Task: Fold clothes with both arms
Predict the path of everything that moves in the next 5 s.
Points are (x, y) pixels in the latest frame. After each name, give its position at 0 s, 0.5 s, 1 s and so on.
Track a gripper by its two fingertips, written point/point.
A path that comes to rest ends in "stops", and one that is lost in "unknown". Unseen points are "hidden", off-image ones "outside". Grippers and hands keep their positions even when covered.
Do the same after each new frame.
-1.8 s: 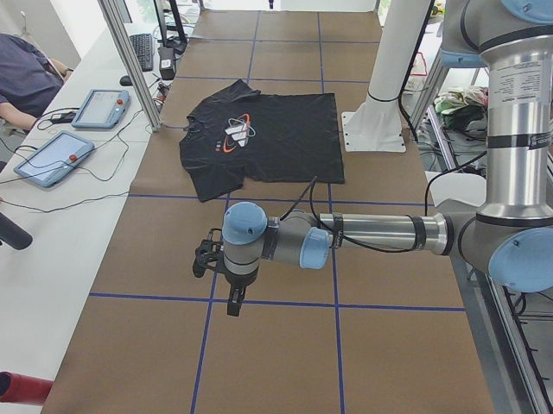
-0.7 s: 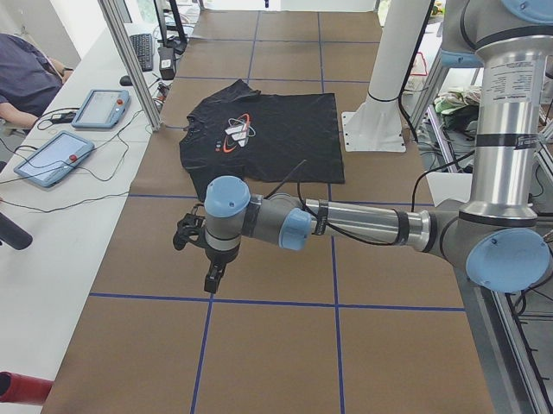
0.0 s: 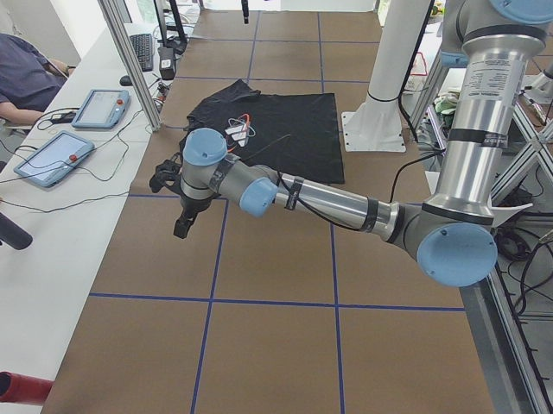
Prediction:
robot's left gripper: (183, 235)/(199, 210) (180, 212)/(192, 188) stops
robot's right gripper: (248, 22)/(247, 15) (236, 46)/(234, 38) (232, 67)/(231, 61) (238, 80)/(236, 73) (241, 84)/(239, 77) (242, 84)/(241, 79) (242, 82)/(242, 81) (239, 77)/(239, 77) (237, 74)/(237, 74) (237, 88)/(237, 88) (222, 98)/(222, 98)

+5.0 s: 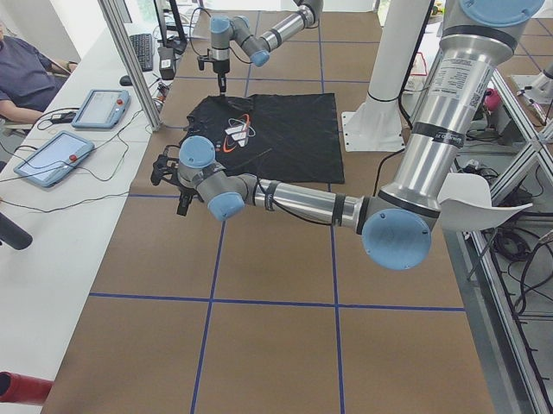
robot's left gripper: (183, 209)/(191, 185) (183, 209)/(191, 185) (184, 205)/(191, 181) (192, 192)/(197, 169) (194, 191)/(198, 171) (195, 199)/(199, 180) (196, 201)/(199, 184) (200, 200)/(202, 185) stops
robot's right gripper: (223, 98)/(223, 98) (218, 101)/(218, 101) (215, 103)/(216, 99) (211, 98)/(215, 91) (210, 92)/(214, 86) stops

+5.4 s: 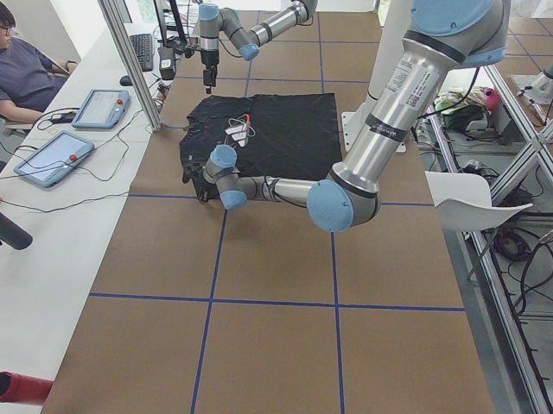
robot's left gripper: (201, 198)/(202, 188) (201, 194)/(201, 193) (198, 190)/(198, 190) (200, 176)/(200, 176) (213, 155)/(213, 155) (220, 139)/(220, 139) (212, 133)/(212, 133) (210, 130)/(210, 130) (211, 130)/(210, 124) (218, 132)/(216, 113) (236, 148)/(235, 128)
robot's right gripper: (210, 93)/(214, 86) (210, 93)/(214, 86) (210, 93)/(215, 86) (210, 93)/(215, 87) (212, 90)/(216, 83) (213, 87)/(218, 81) (212, 84)/(217, 78) (212, 84)/(217, 78) (213, 84)/(217, 78) (219, 80)/(224, 75) (245, 67)/(249, 63)

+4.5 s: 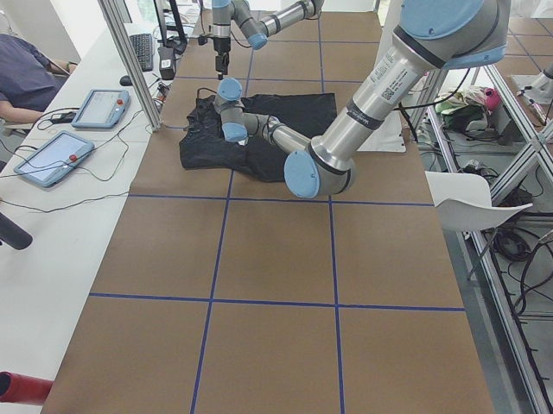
robot's left gripper: (219, 133)/(217, 114) (238, 150)/(237, 129) (261, 164)/(260, 141) (266, 165)/(266, 142) stops
robot's right gripper: (221, 79)/(225, 75) (247, 67)/(252, 62) (281, 70)/(283, 65) (311, 87)/(311, 79) (325, 89)/(324, 81) (330, 94)/(328, 85) (334, 96)/(332, 89) (334, 97)/(333, 90) stops

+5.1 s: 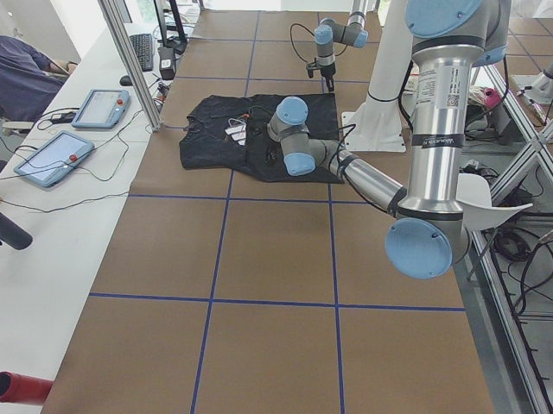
robot's left gripper: (265, 161)/(266, 138) (267, 164)/(267, 141) (290, 175)/(288, 152) (324, 175)/(318, 154) (340, 177)/(333, 158) (342, 184)/(334, 165) (343, 183)/(336, 165) stops
robot's right gripper: (332, 95)/(332, 95) (330, 91)/(330, 91) (328, 84)/(328, 84) (329, 79)/(329, 79) stops

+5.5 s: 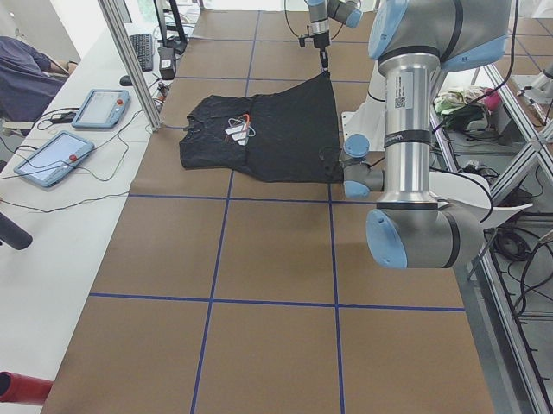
black printed t-shirt: (266, 134) (268, 133) (270, 131) (272, 130) (273, 128) (270, 127) (256, 127) (248, 127) (244, 127) stops
robot's left gripper: (343, 180)/(339, 171) (341, 175)/(341, 174) (344, 164)/(344, 163) (350, 157)/(350, 156) (355, 140)/(355, 140) (333, 127)/(332, 126) (293, 124)/(293, 124) (263, 136)/(263, 135) (253, 141)/(253, 140) (245, 151)/(245, 150) (239, 154)/(238, 154)
robot's right gripper: (327, 75)/(327, 74) (327, 75)/(327, 74) (332, 72)/(332, 72) (343, 65)/(343, 64) (340, 62)/(340, 62) (319, 58)/(319, 58) (290, 57)/(290, 56) (257, 60)/(257, 60) (241, 68)/(241, 68) (237, 70)/(238, 70) (235, 69)/(235, 69)

